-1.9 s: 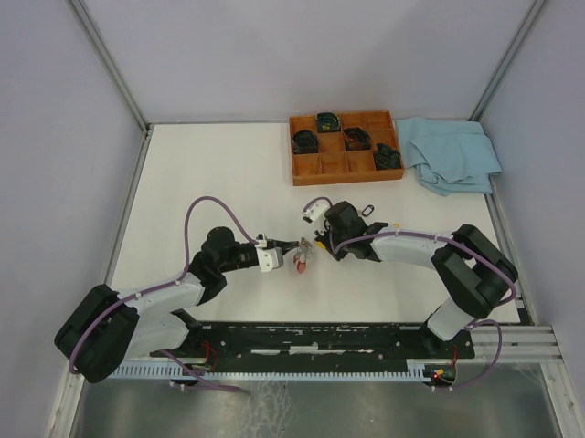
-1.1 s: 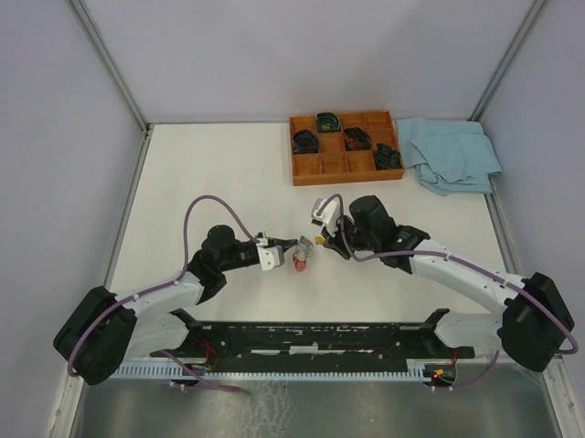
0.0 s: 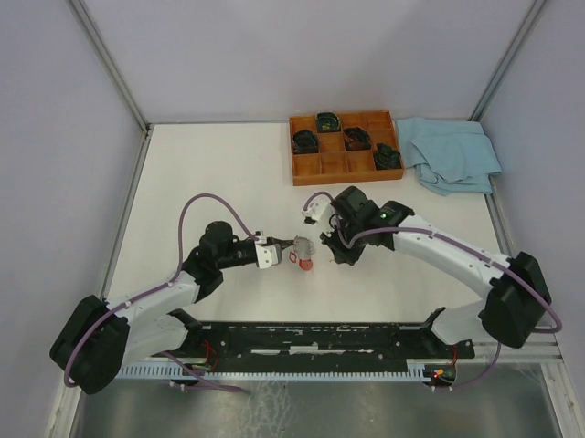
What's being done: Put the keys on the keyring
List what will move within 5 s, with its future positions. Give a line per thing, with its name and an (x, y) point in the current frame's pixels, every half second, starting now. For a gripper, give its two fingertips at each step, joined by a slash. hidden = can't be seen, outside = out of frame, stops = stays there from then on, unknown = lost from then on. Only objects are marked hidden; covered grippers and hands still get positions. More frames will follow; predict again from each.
key with yellow tag: (335, 259) (340, 261) (340, 257) (337, 254) (334, 250) (334, 249) (335, 246) (331, 245) (324, 248) hidden hidden
robot's right gripper: (337, 260)/(337, 260) (342, 266)/(342, 266) (341, 257)/(341, 257) (341, 258)/(344, 256) (341, 258)/(344, 256) (343, 257)/(343, 257) (340, 240)/(340, 240) (335, 240)/(335, 240) (318, 251)/(318, 251) (311, 251)/(311, 251) (307, 251)/(307, 251)

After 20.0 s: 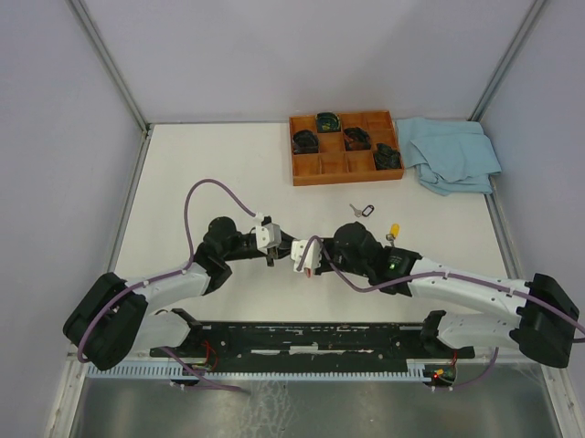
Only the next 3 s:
metal keyring with red handle: (306, 258) (305, 255) (301, 232) (297, 223) (293, 235) (290, 238) (290, 238)
robot's left gripper: (308, 245)/(308, 245) (305, 236)/(305, 236) (300, 205)/(300, 205) (290, 218)/(290, 218) (281, 244)/(282, 245) (257, 231)/(274, 237) (209, 214)/(241, 217)
robot's right gripper: (310, 246)/(310, 246) (319, 248)/(325, 229) (337, 234)/(363, 210) (358, 215)/(392, 202) (361, 223)/(395, 211) (369, 227)/(403, 215) (392, 223)/(430, 216)

